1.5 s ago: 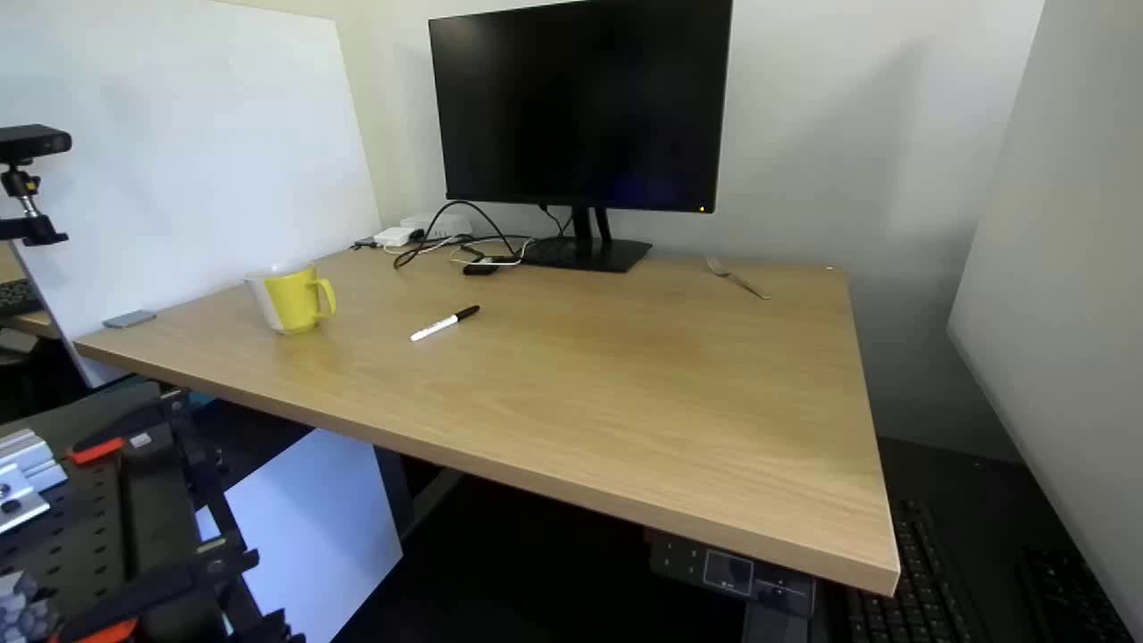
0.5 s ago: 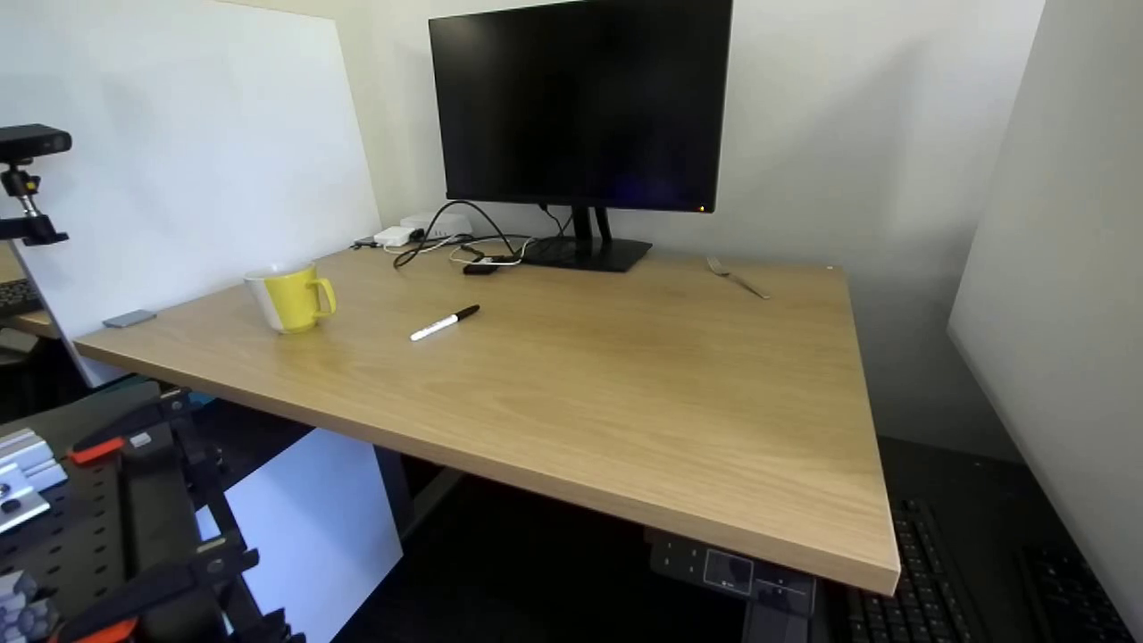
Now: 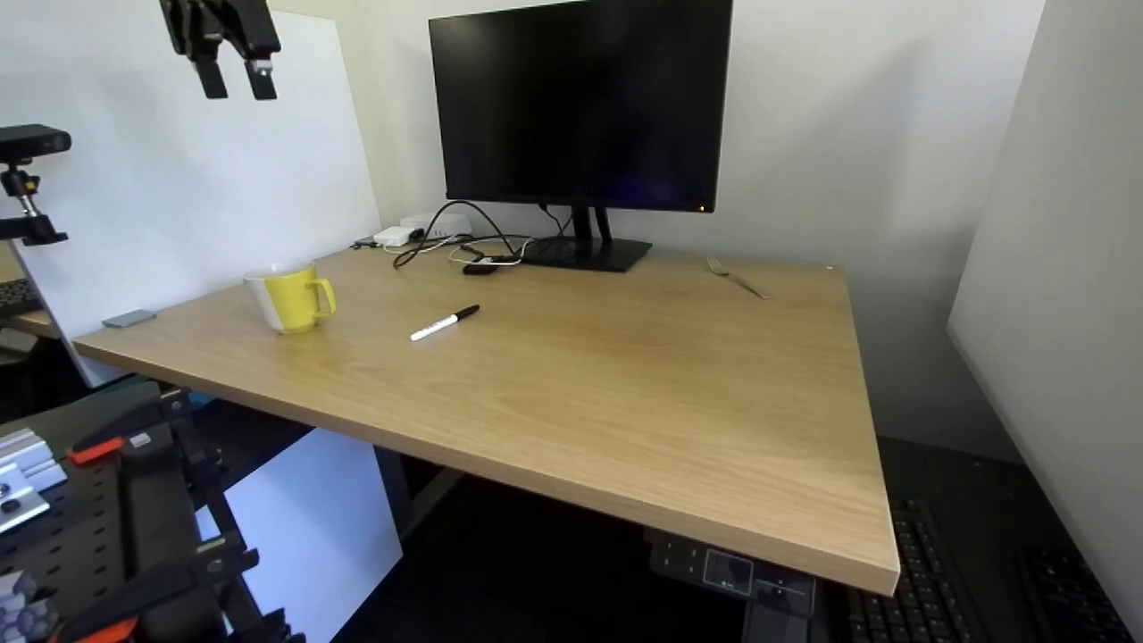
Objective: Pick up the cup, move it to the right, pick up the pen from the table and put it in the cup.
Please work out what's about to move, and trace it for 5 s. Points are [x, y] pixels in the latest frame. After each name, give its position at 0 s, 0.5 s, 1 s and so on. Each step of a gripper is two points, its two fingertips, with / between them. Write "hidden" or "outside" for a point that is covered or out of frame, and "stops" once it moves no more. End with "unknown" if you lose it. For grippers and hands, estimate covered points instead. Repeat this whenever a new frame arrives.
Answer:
yellow and white mug: [291, 298] [291, 298] [291, 298] [291, 298] [291, 298] [291, 298] [291, 298] [291, 298] [286, 292] [311, 264] [374, 209]
gripper: [267, 99]/[220, 99] [279, 182]/[228, 179] [312, 212]/[256, 216] [333, 225]/[277, 229] [338, 246]/[281, 248] [343, 260]/[286, 261] [345, 282]/[287, 282] [325, 299]/[291, 298] [309, 296]/[303, 296] [329, 268]/[323, 268] [404, 202]/[398, 203]

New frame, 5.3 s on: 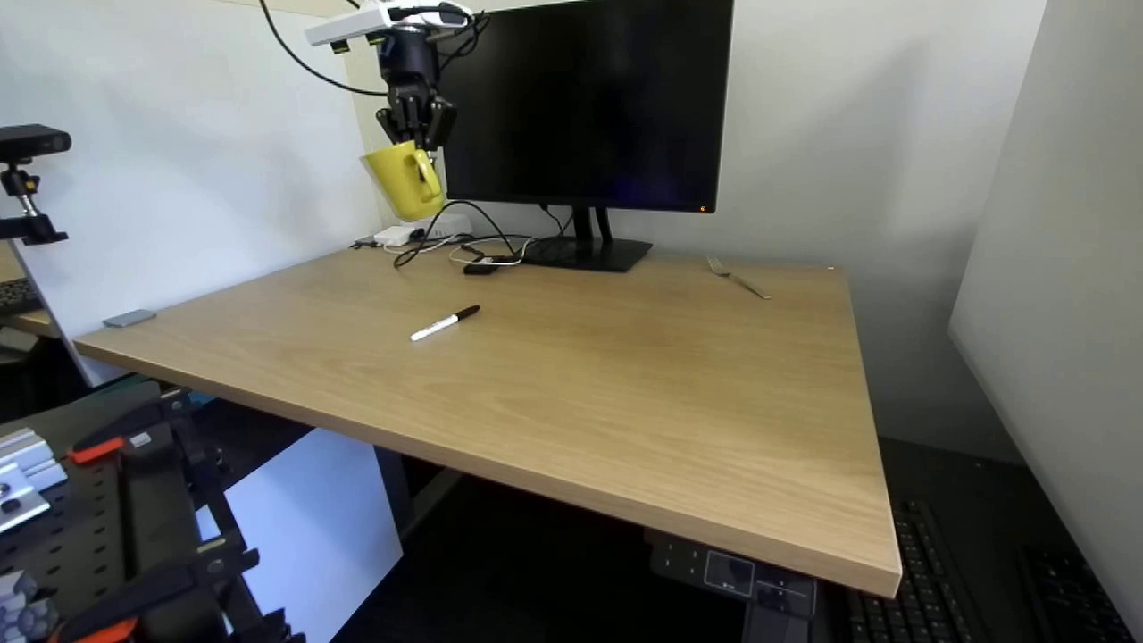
yellow and white mug: [405, 180] [477, 159] [493, 215] [505, 265] [513, 290] [518, 298] stops
gripper: [427, 180]/[422, 180] [496, 160]/[492, 159] [505, 217]/[503, 215] [515, 279]/[513, 276] [522, 302]/[520, 299] [527, 316]/[525, 313] [532, 321]/[523, 304] [528, 230]/[509, 208] [378, 130]/[346, 123] [334, 151]/[291, 150] [334, 155]/[292, 154]

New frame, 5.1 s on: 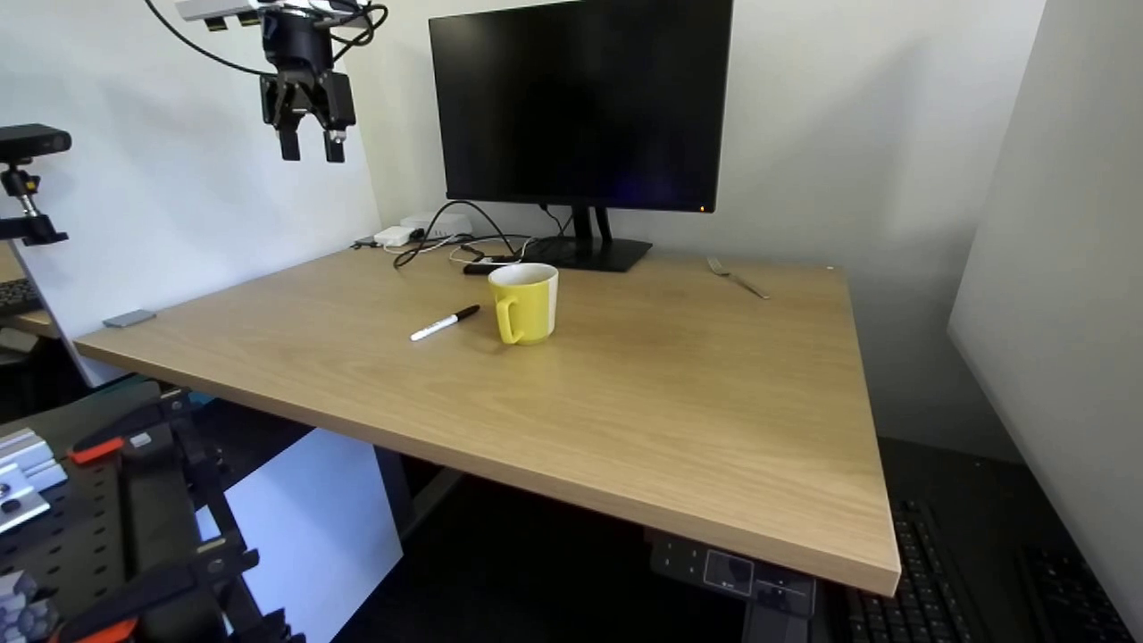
white pen with black cap: [445, 323] [445, 323] [445, 323] [445, 323] [445, 323] [445, 323] [445, 323] [449, 323] [449, 274] [425, 201] [436, 174]
gripper: [337, 161]/[294, 160] [373, 233]/[330, 229] [416, 269]/[371, 263] [447, 287]/[403, 281] [474, 297]/[431, 290] [482, 313]/[444, 306] [478, 317]/[457, 313] [473, 315]/[465, 314] [475, 270]/[468, 268] [453, 190]/[448, 189] [458, 122]/[455, 125]

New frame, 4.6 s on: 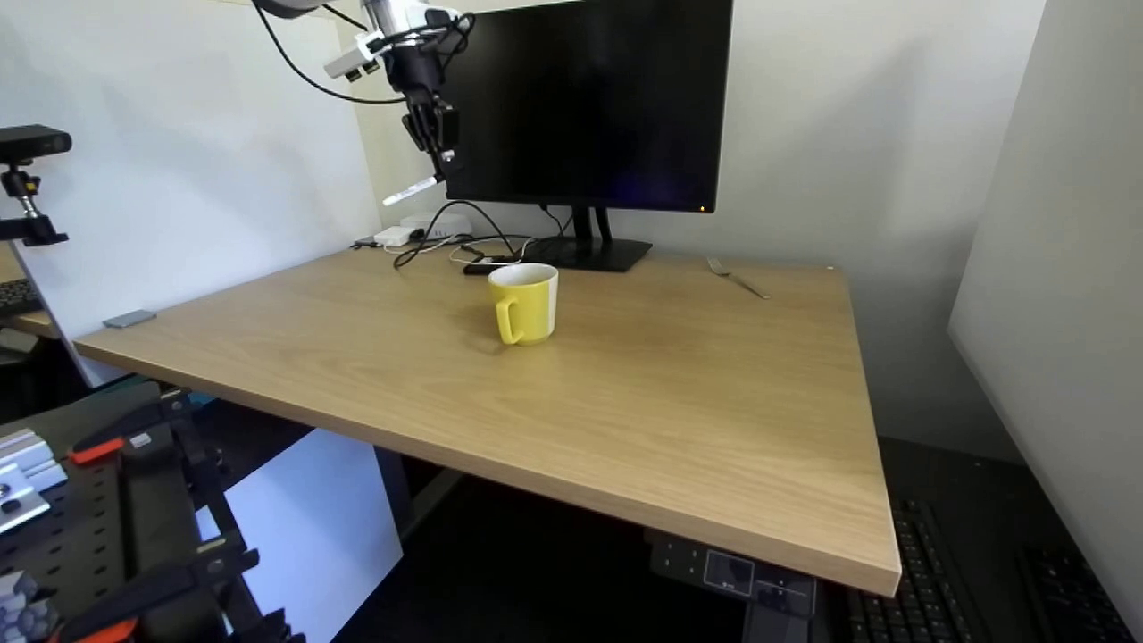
white pen with black cap: [420, 186] [440, 171] [460, 156] [482, 173] [507, 193] [525, 194] [537, 211] [544, 231] [546, 255] [546, 262] [535, 288]
gripper: [451, 174]/[446, 174] [462, 118]/[459, 123] [480, 123]/[478, 129] [493, 129]/[493, 135] [517, 163]/[516, 168] [531, 157]/[530, 161] [545, 185]/[544, 188] [550, 204]/[549, 206] [553, 229]/[552, 230] [554, 234]/[553, 235] [551, 236]/[547, 239]

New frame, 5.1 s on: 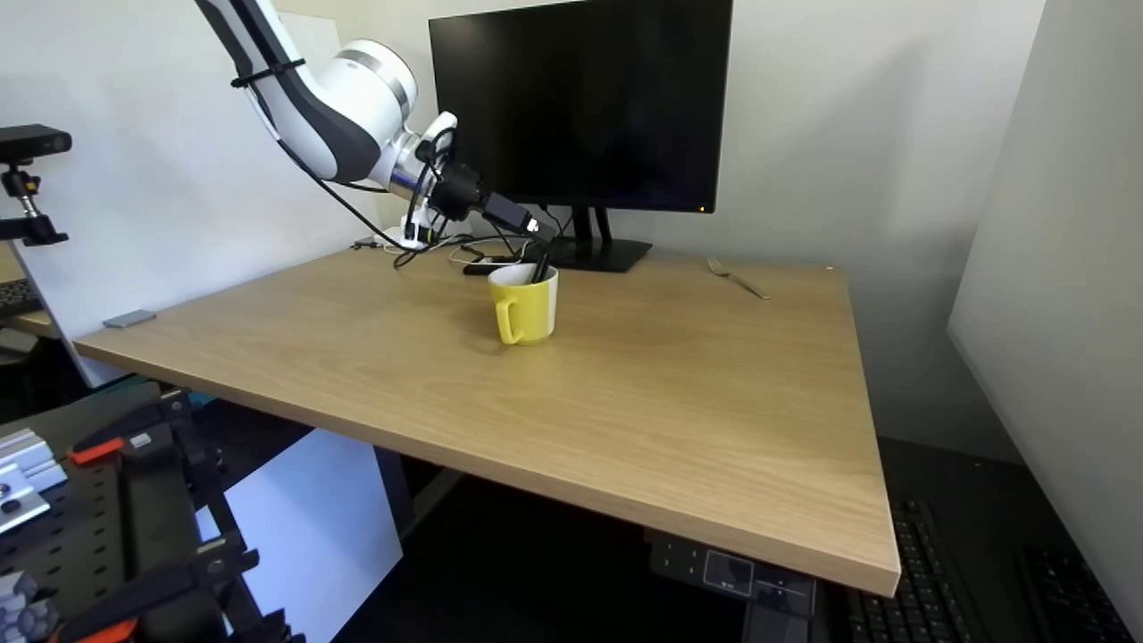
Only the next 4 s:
gripper: [548, 236]/[542, 238] [538, 203]/[531, 207] [506, 173]/[497, 175] [468, 167]/[456, 168] [425, 139]/[414, 140] [374, 122]/[367, 125] [321, 123]/[307, 123] [295, 121]/[262, 114] [287, 124]/[237, 112]

